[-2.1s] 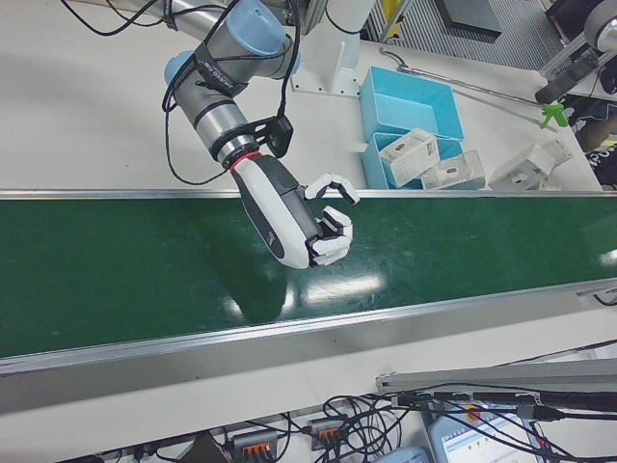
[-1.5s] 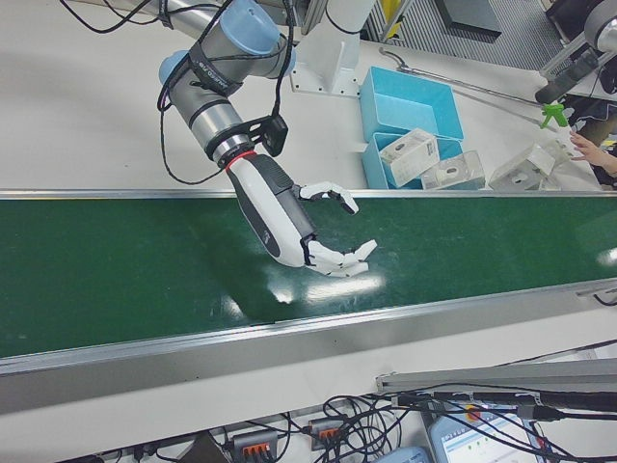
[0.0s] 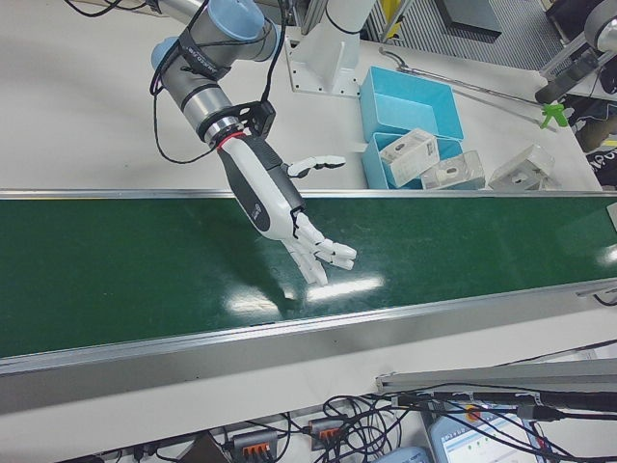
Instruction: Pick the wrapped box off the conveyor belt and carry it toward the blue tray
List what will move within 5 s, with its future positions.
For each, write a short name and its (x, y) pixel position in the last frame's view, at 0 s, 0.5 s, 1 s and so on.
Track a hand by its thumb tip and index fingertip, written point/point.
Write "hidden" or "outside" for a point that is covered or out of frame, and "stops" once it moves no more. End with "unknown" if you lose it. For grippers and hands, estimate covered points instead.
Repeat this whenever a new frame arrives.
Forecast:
plastic-wrapped white box: (615, 208) (615, 208) (615, 209) (615, 209) (615, 209) (613, 209) (610, 209) (604, 209) (598, 209) (591, 209) (583, 209)
white five-fingered robot hand: (344, 161)/(355, 254) (348, 156)/(365, 250) (349, 156)/(369, 246) (348, 158)/(368, 244) (347, 156)/(366, 247) stops

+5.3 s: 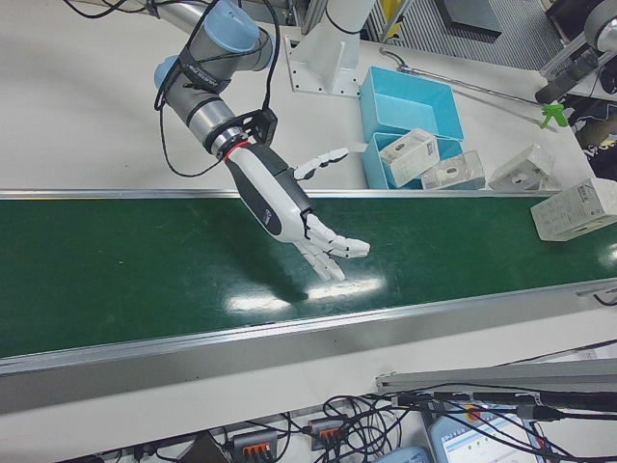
plastic-wrapped white box: (579, 209) (571, 210) (563, 210) (554, 210) (545, 210) (536, 210) (526, 210) (517, 210) (507, 210) (496, 211) (486, 211)
white five-fingered robot hand: (347, 150)/(368, 247) (349, 152)/(370, 244) (350, 153)/(371, 242) (349, 154)/(370, 243) (348, 155)/(369, 243) (350, 155)/(370, 240) (351, 154)/(373, 238) (352, 153)/(374, 237) stops

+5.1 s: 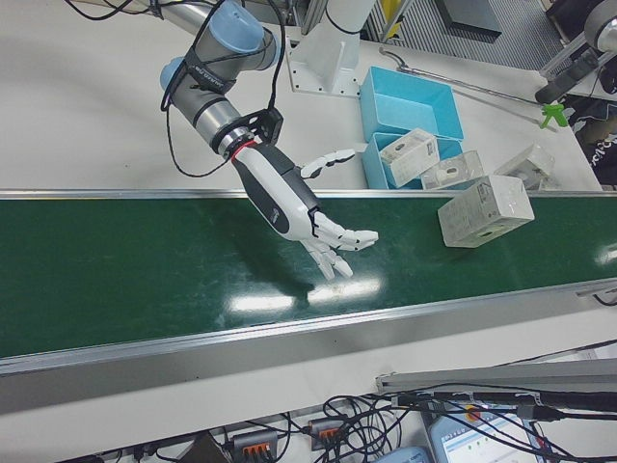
plastic-wrapped white box: (485, 211) (474, 211) (463, 211) (451, 211) (439, 211) (437, 208) (436, 204) (436, 197) (449, 167) (462, 137) (450, 139)
white five-fingered robot hand: (355, 151)/(377, 234) (355, 156)/(376, 236) (368, 164)/(390, 234) (392, 175)/(415, 231) (405, 171)/(429, 236) (407, 173)/(437, 232) (409, 175)/(445, 227) (412, 174)/(454, 219) (426, 147)/(467, 184) (441, 120)/(481, 150) (453, 108)/(491, 143)

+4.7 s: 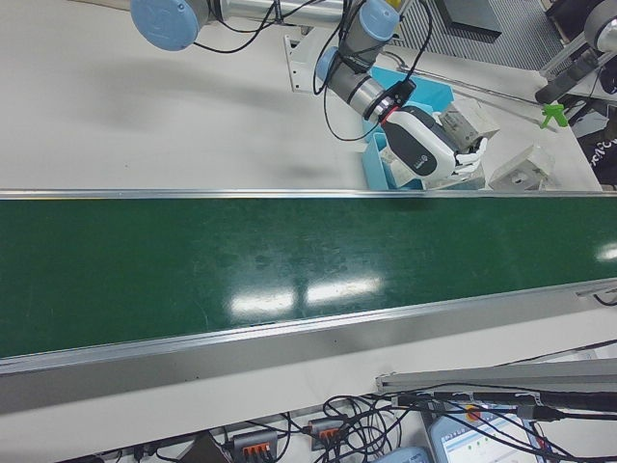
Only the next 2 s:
plastic-wrapped white box: (466, 128) (444, 143) (422, 159) (412, 167) (412, 169)
white five-fingered robot hand: (445, 112)/(485, 140) (456, 106)/(493, 145) (466, 100)/(502, 150) (459, 117)/(486, 146) (446, 140)/(464, 140)

